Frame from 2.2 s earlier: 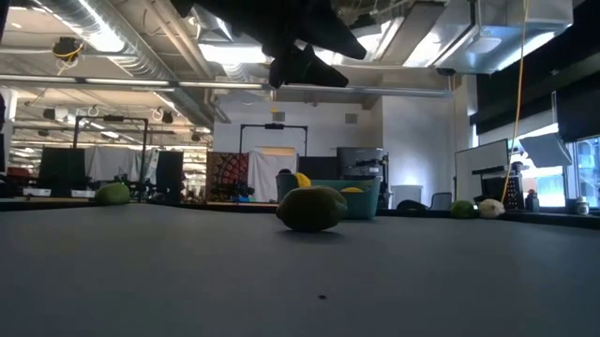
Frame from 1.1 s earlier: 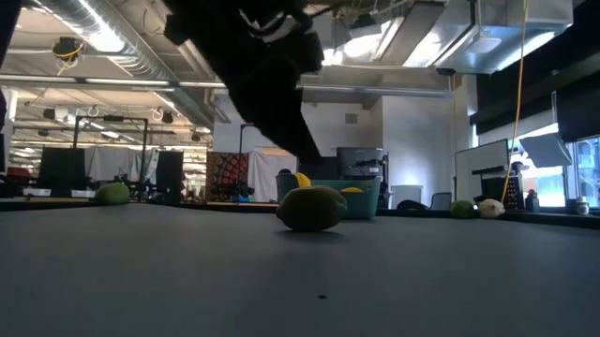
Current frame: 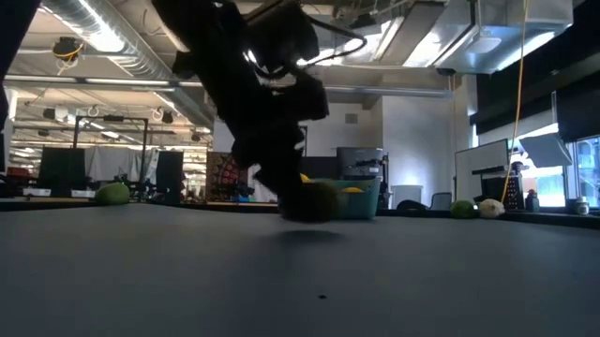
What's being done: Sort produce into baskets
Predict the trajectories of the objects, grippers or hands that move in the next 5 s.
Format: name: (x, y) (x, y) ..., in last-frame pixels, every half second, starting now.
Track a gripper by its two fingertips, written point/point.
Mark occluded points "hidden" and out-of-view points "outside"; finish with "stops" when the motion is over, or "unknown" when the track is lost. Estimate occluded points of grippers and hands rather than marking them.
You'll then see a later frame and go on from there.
dark green lime: (312, 201) (353, 95) hidden hidden hidden hidden hidden hidden hidden hidden hidden
robot's left gripper: (306, 210)/(310, 216) (348, 115)/(358, 107) (395, 37)/(411, 12) (407, 6)/outside outside outside outside (376, 30)/outside (367, 44)/(382, 12) (367, 45)/(382, 12) (366, 51)/(382, 22)
robot's right gripper: outside outside outside/(506, 21) outside outside outside outside outside outside outside outside

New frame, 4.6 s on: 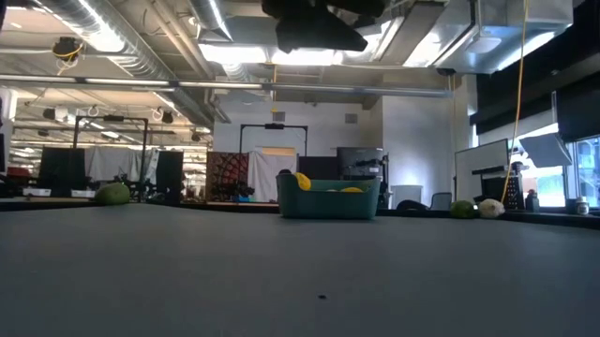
robot's left gripper: (367, 46)/(382, 15) (366, 52)/(382, 23) (366, 53)/(381, 24) (366, 55)/(381, 27) (365, 58)/(381, 32) (364, 59)/(381, 32) (364, 59)/(381, 32) (358, 67)/(374, 43) stops
robot's right gripper: outside outside outside outside outside outside outside outside/(579, 170) outside outside outside

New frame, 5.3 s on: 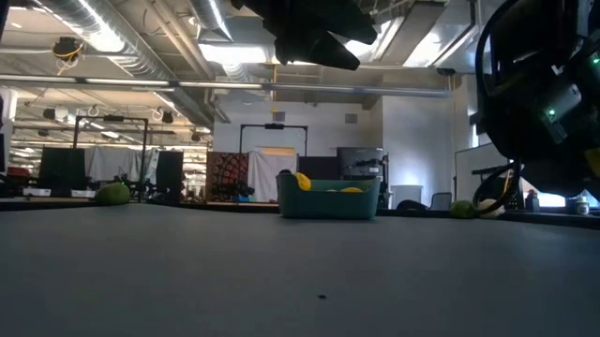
yellow-green fruit: hidden (598, 214) (596, 181) hidden hidden hidden hidden hidden hidden hidden hidden
robot's left gripper: (359, 66)/(374, 42) (359, 66)/(374, 42) (359, 66)/(374, 42) (359, 66)/(374, 42) (359, 66)/(374, 42) (359, 66)/(374, 42) (359, 66)/(374, 42) (359, 66)/(374, 42) (359, 66)/(374, 42) (359, 67)/(374, 42) (287, 82)/(302, 69)

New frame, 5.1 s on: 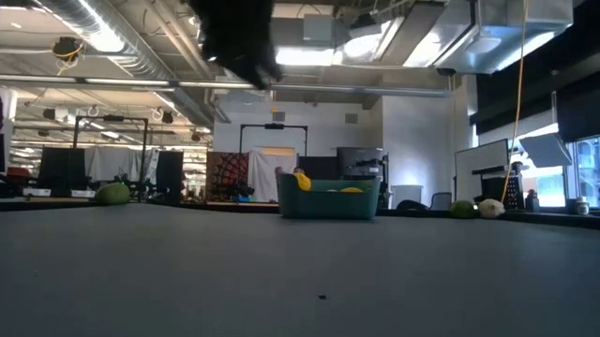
light green fruit: (112, 194) (112, 194) (112, 194) (112, 194) (112, 194) (112, 194) (113, 196) (125, 185) (136, 174) (154, 161) (211, 138)
robot's left gripper: (266, 89)/(282, 80) (188, 124)/(204, 130) (152, 145)/(168, 156) (135, 149)/(152, 161) (121, 167)/(134, 182) (111, 182)/(122, 200) (110, 189)/(117, 201) (112, 191)/(115, 199) (117, 173)/(120, 180) (149, 153)/(151, 158) (198, 143)/(200, 145)
robot's right gripper: outside outside outside/(592, 17) outside/(577, 30) outside/(577, 50) outside/(577, 49) outside/(576, 49) outside/(576, 49) outside/(576, 49) outside/(593, 56) outside/(587, 56)

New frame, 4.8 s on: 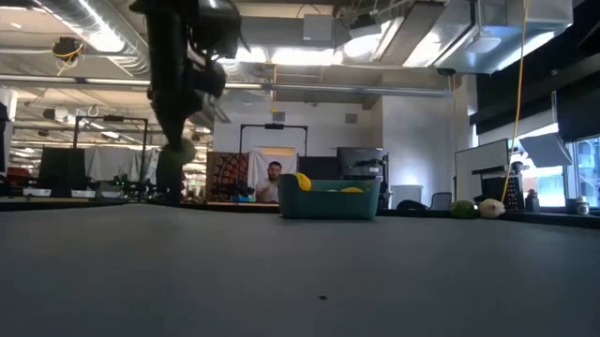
light green fruit: (178, 152) (260, 118) (323, 53) (374, 20) (391, 14) (396, 1) hidden hidden hidden hidden hidden
robot's left gripper: (173, 146)/(174, 150) (250, 118)/(253, 115) (319, 32)/(322, 20) (364, 32)/(370, 17) (378, 9)/outside outside outside (374, 7)/outside (371, 13)/outside stops
robot's right gripper: outside/(591, 55) (598, 63)/(556, 67) (542, 98)/(509, 87) (458, 25)/(445, 30) outside/(402, 1) outside outside outside outside outside outside

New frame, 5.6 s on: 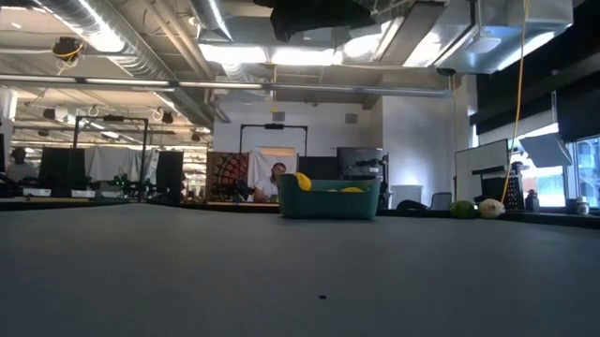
robot's left gripper: (371, 16)/outside (371, 17)/outside (367, 25)/outside (363, 35)/(373, 5) (362, 39)/(374, 9) stops

